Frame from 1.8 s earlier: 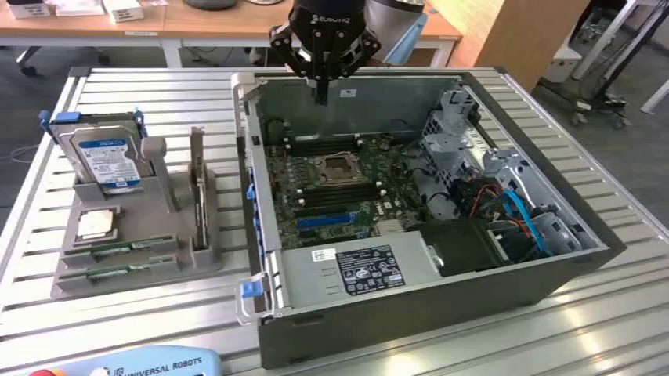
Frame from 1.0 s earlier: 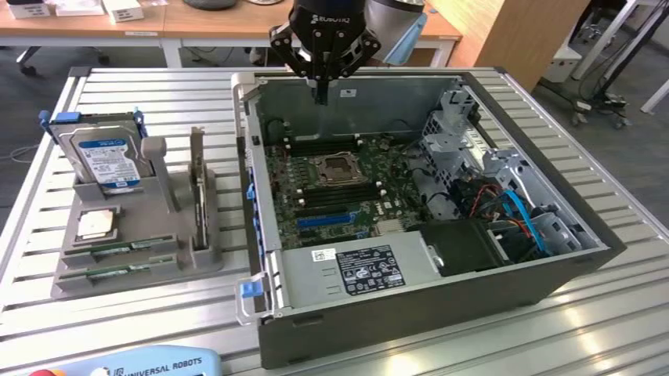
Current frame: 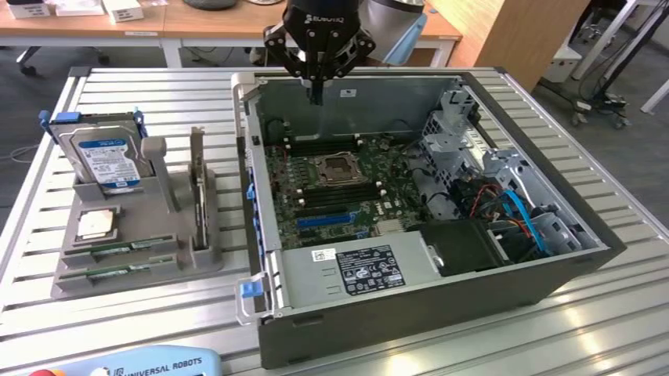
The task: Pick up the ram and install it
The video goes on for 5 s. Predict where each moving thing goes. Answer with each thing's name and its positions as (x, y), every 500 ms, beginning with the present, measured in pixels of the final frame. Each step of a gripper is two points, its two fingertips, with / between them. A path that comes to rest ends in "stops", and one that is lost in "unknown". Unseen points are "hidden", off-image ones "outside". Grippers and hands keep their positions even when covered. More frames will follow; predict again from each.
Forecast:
gripper: (316, 100)/(315, 100) (308, 101)/(307, 101) (300, 101)/(300, 101) (292, 102)/(292, 102) (282, 103)/(282, 103) (266, 104)/(265, 104) (252, 105)/(251, 105) (238, 106)/(238, 106) (224, 107)/(224, 107) (210, 109)/(210, 109) (194, 110)/(194, 110)

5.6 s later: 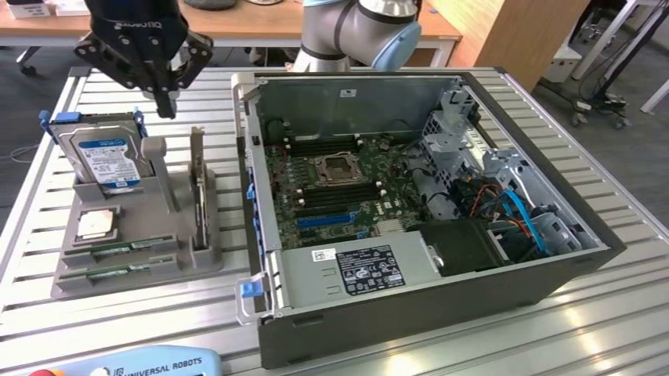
gripper: (171, 112)/(171, 112) (155, 114)/(155, 114) (139, 115)/(139, 115) (123, 117)/(123, 117) (116, 118)/(116, 118) (116, 118)/(116, 118) (114, 124)/(114, 124) (113, 129)/(113, 129) (111, 135)/(110, 135) stops

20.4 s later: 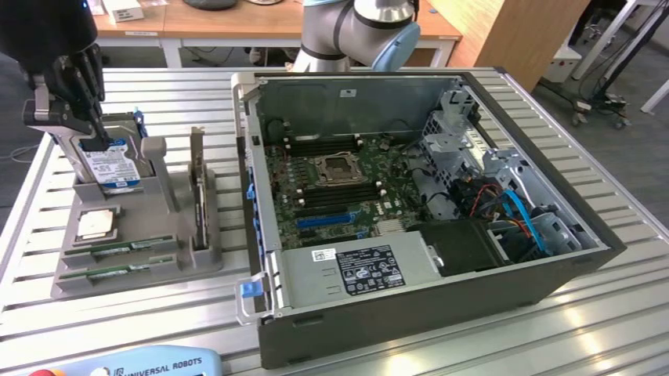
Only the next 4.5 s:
gripper: (98, 146)/(98, 146) (98, 146)/(98, 147) (100, 141)/(96, 152) (101, 141)/(96, 153) (103, 146)/(99, 159) (106, 152)/(102, 164) (108, 157)/(104, 170) (110, 160)/(106, 173) (109, 163)/(105, 175) (109, 166)/(105, 179)

